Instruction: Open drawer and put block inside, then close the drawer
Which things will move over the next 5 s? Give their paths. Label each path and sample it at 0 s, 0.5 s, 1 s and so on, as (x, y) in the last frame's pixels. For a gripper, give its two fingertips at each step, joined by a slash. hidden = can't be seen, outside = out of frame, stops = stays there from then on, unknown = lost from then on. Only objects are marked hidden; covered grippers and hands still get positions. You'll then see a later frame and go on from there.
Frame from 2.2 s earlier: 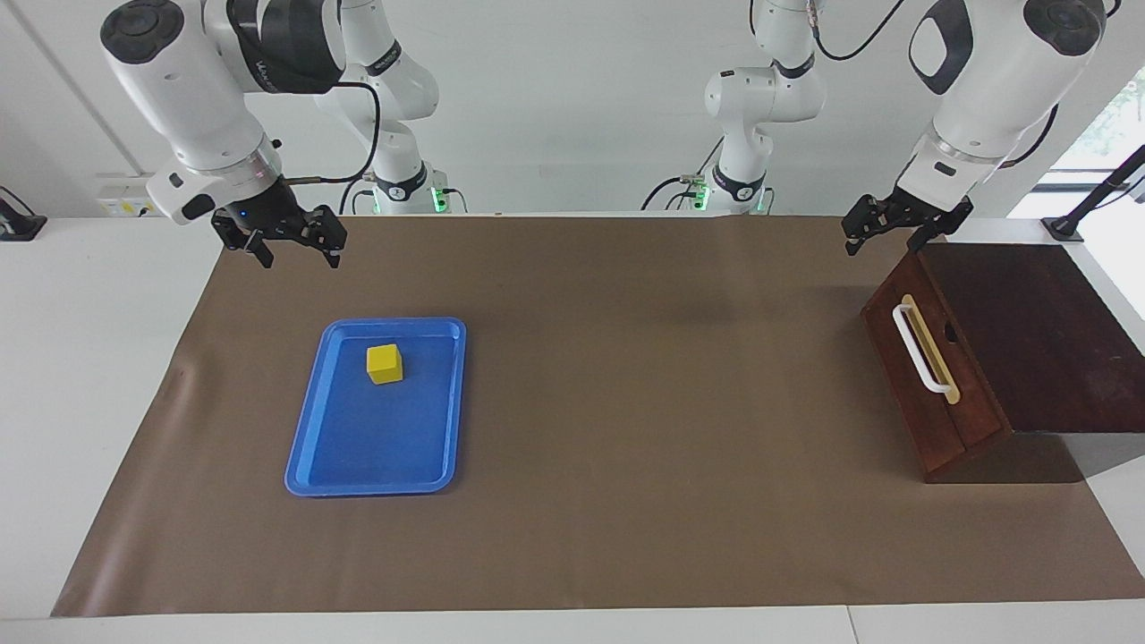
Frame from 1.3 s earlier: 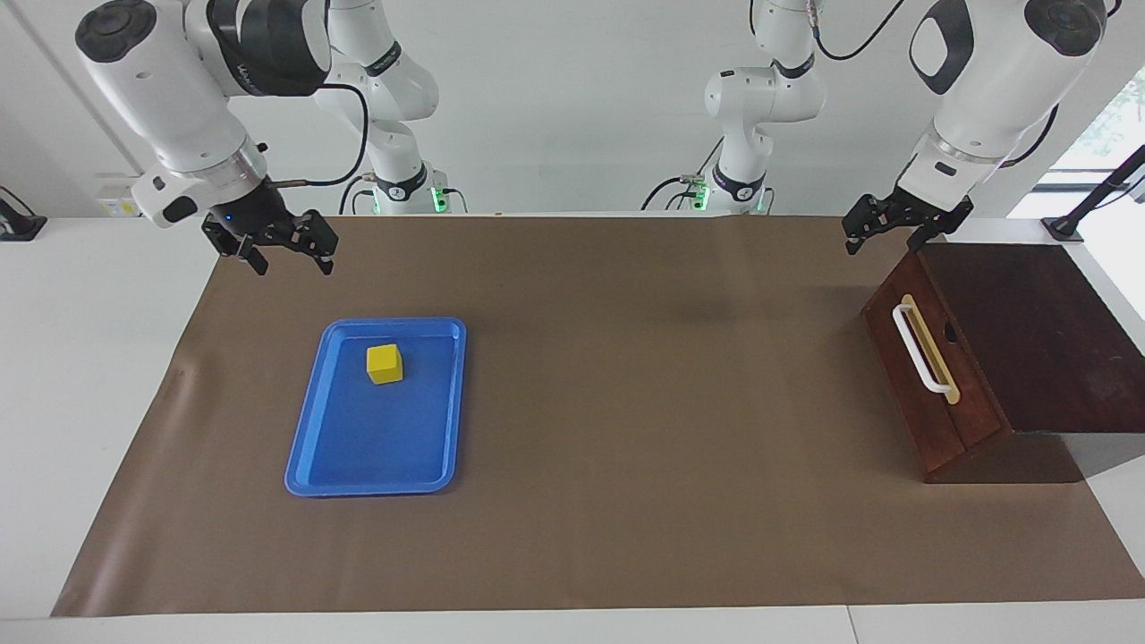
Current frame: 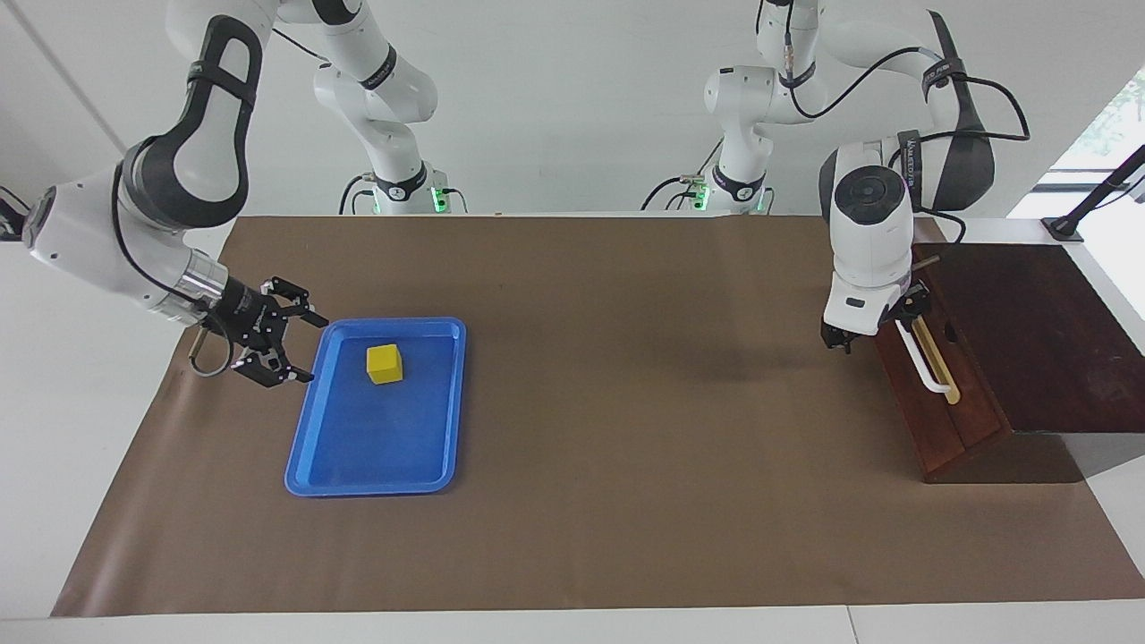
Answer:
wooden drawer with white handle: (989, 354) (989, 354) (989, 354) (989, 354) (962, 354) (931, 354) (912, 354) stops
robot's left gripper: (850, 349)/(905, 328) (869, 361)/(925, 341) (866, 372)/(920, 354) (861, 378)/(916, 360) (841, 381)/(894, 363) (800, 381)/(853, 365) (782, 379)/(835, 365) (783, 375)/(836, 358) (772, 361)/(825, 341) (764, 351)/(800, 320) (748, 343)/(767, 304)
robot's right gripper: (324, 327)/(311, 377) (339, 348)/(336, 395) (357, 346)/(355, 392) (365, 344)/(365, 388) (372, 348)/(370, 391) (378, 349)/(376, 391) stops

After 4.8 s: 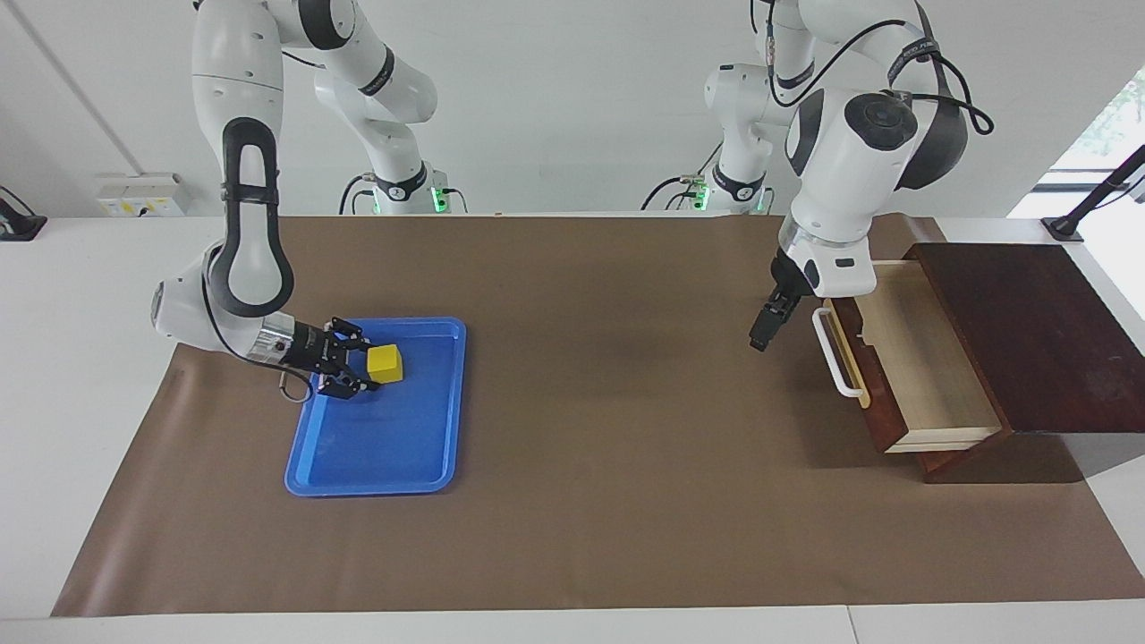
yellow block: (385, 363) (385, 363) (385, 363) (393, 365) (454, 362) (521, 352) (558, 340) (590, 342) stops
robot's left gripper: (760, 346)/(786, 310) (723, 335)/(732, 292) (696, 309)/(703, 266) (685, 288)/(685, 242) (686, 311)/(677, 264) (650, 339)/(638, 291) (610, 349)/(600, 302) (590, 345)/(582, 298) (598, 352)/(589, 306) (607, 363)/(597, 317) (603, 365)/(593, 320)
robot's right gripper: (379, 353)/(377, 387) (378, 358)/(376, 382) (376, 361)/(374, 384) (383, 362)/(381, 388) (444, 356)/(444, 383) (509, 350)/(511, 377) (545, 338)/(548, 364) (577, 337)/(580, 363) stops

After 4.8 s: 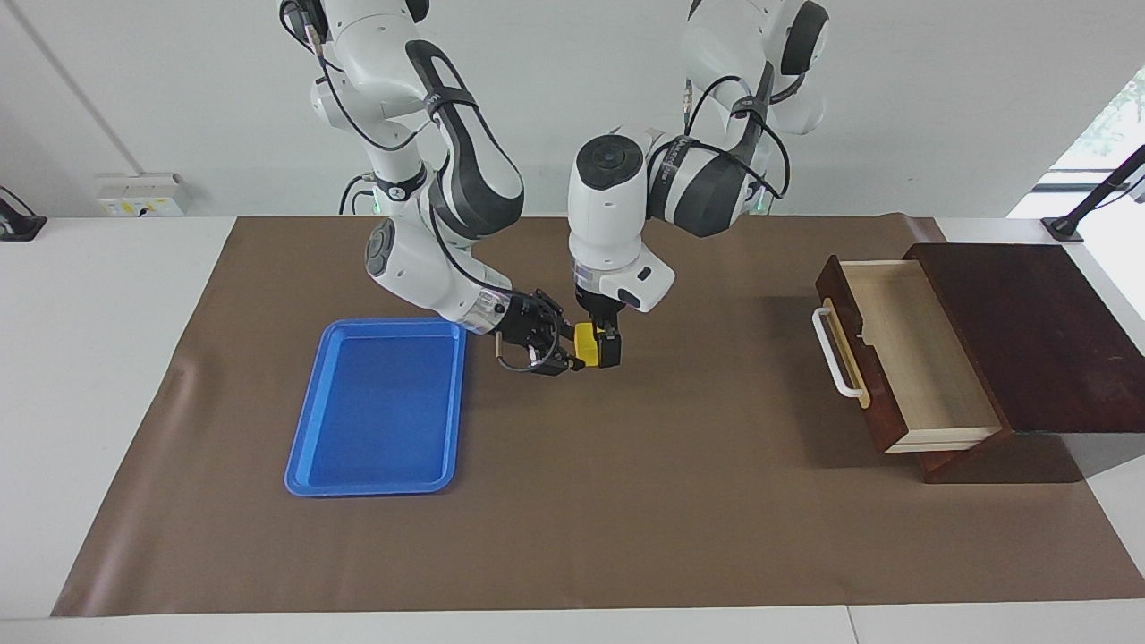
yellow block: (592, 343) (592, 343) (592, 345) (635, 333) (736, 311) (861, 303) (906, 322) (895, 330) stops
robot's left gripper: (605, 364)/(595, 319) (603, 363)/(595, 327) (601, 359)/(596, 333) (617, 358)/(610, 332) (748, 319)/(739, 289) (895, 321)/(883, 291) (928, 339)/(917, 311) (901, 349)/(894, 322) (913, 347)/(905, 320) (906, 348)/(896, 321) (901, 347)/(891, 321)
robot's right gripper: (577, 340)/(580, 366) (577, 340)/(579, 366) (576, 340)/(579, 366) (567, 332)/(570, 375) (521, 326)/(522, 373) (458, 310)/(470, 351) (383, 284)/(409, 314) (316, 256)/(357, 276) (279, 230)/(332, 243) (258, 233)/(316, 241) (244, 244)/(304, 252)

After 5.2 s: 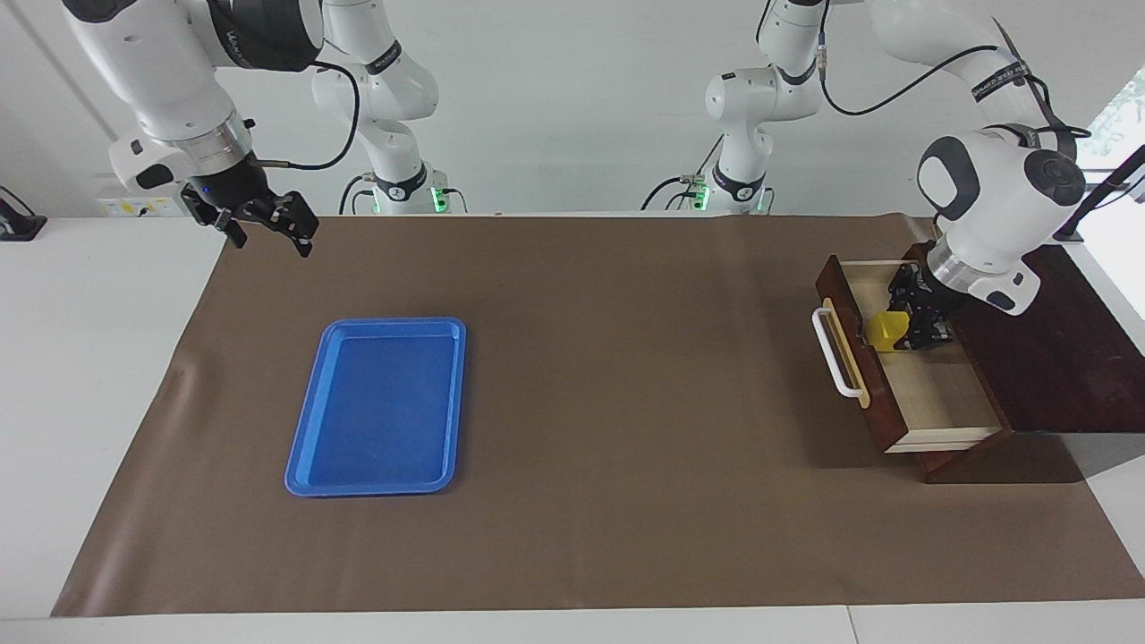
yellow block: (889, 331) (891, 331) (891, 331) (891, 331) (892, 331) (899, 331) (934, 331) hidden hidden hidden hidden
wooden drawer with white handle: (909, 354) (909, 354) (909, 354) (909, 354) (909, 354) (915, 354) (953, 354) (982, 354) stops
robot's left gripper: (903, 349)/(890, 317) (914, 345)/(895, 299) (846, 330)/(829, 283) (840, 350)/(824, 304) (850, 356)/(832, 311) (865, 357)/(847, 312) (910, 356)/(888, 312) (950, 355)/(925, 311) (951, 353)/(927, 310) (930, 298)/(933, 252) (862, 250)/(908, 228)

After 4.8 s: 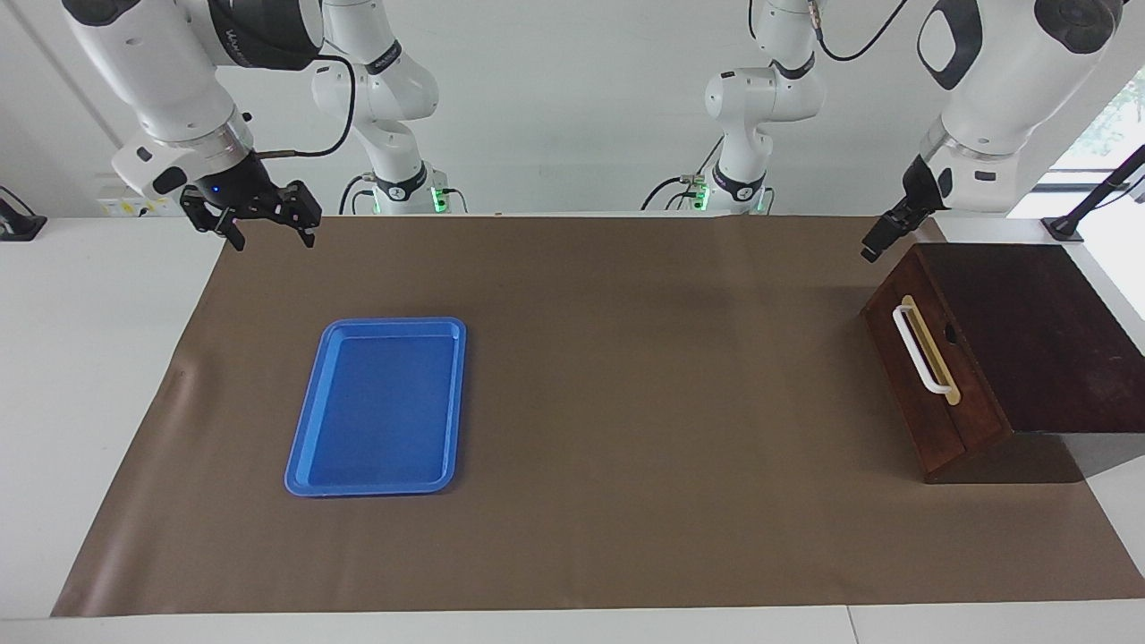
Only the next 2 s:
robot's left gripper: (873, 257)/(910, 227) (859, 249)/(913, 240) (855, 247)/(910, 241) (844, 242)/(902, 239) (842, 244)/(900, 241)

